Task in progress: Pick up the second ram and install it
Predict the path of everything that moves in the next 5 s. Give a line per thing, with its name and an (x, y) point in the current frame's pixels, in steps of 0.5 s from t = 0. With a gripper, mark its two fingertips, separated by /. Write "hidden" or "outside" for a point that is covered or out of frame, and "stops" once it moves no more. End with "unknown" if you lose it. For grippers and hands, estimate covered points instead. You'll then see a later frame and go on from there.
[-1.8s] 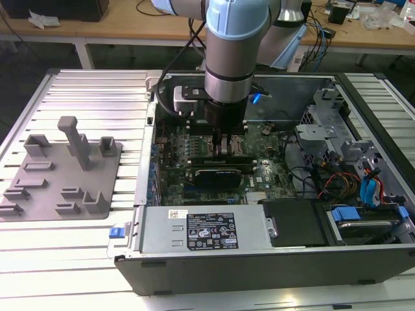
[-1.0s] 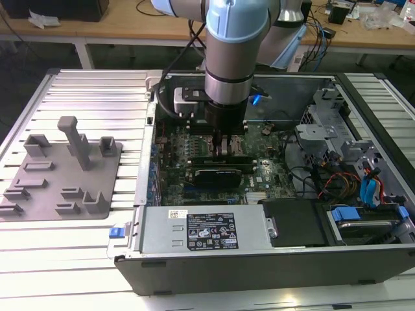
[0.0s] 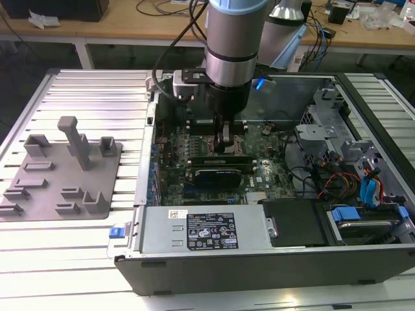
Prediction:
gripper: (217, 155)/(218, 158) (224, 155)/(225, 158) (225, 157)/(225, 157) (225, 157)/(225, 157) (225, 157)/(225, 157) (225, 157)/(225, 157) (227, 156)/(227, 156) (231, 156)/(231, 156) (234, 156)/(234, 156) (239, 156)/(239, 156) (242, 156)/(242, 156)

